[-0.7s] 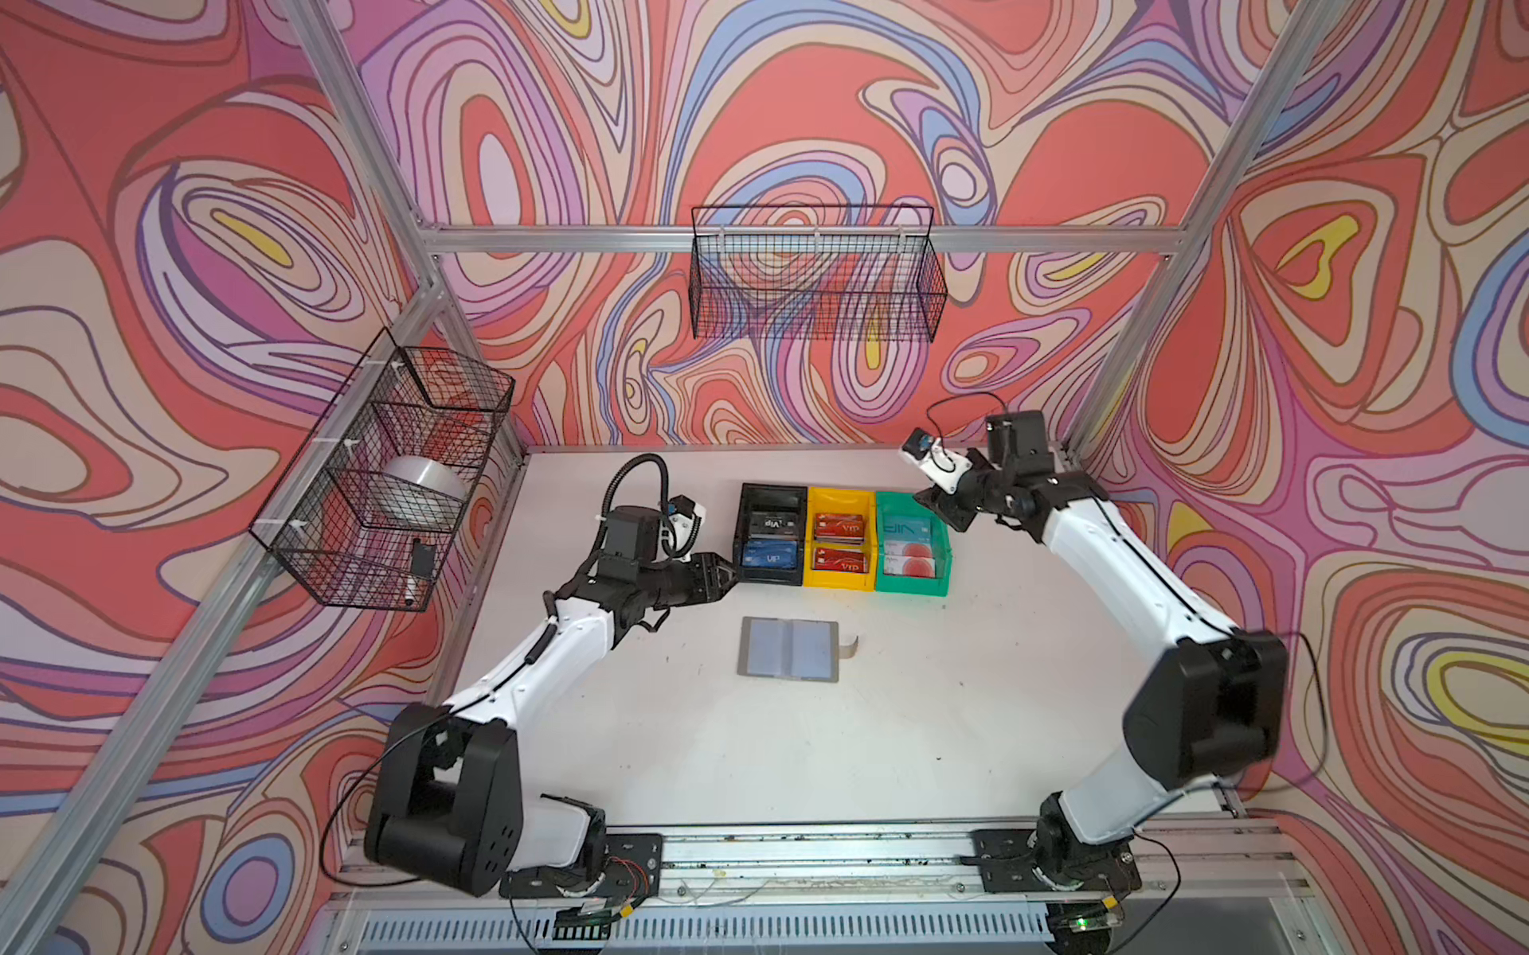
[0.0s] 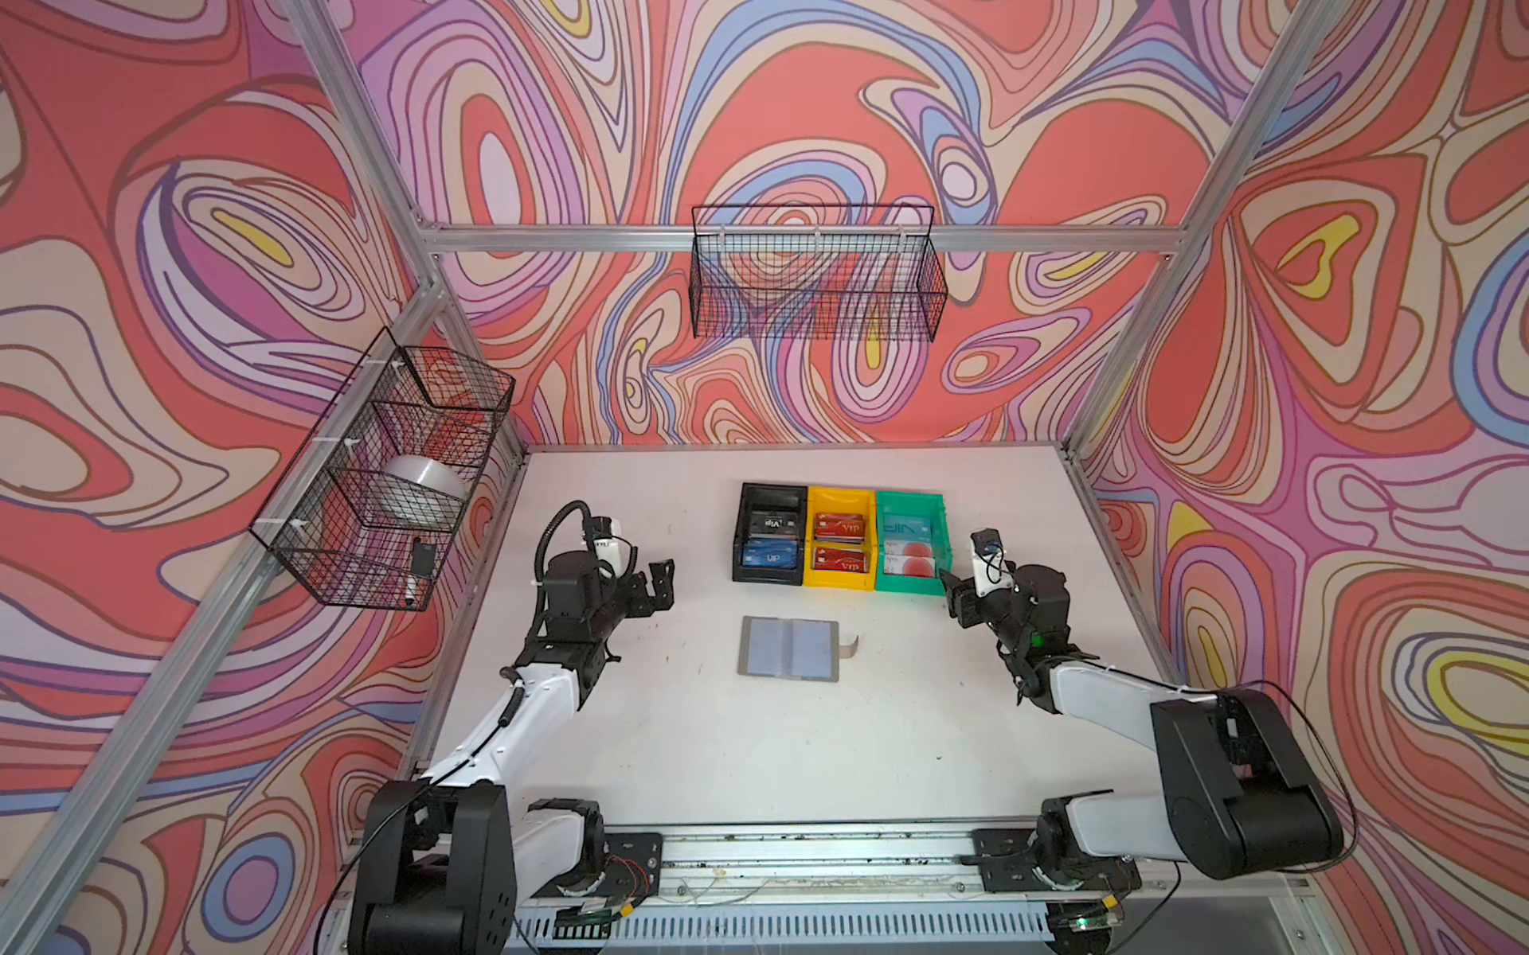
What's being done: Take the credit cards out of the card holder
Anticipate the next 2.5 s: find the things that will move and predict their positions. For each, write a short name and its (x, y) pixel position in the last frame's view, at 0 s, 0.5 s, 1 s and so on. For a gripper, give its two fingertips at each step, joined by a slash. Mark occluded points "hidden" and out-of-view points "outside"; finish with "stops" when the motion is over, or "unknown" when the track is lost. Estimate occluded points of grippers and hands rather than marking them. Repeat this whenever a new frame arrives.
robot's left gripper: (617, 567)/(670, 563) (582, 565)/(636, 561) (590, 587)/(642, 583) stops

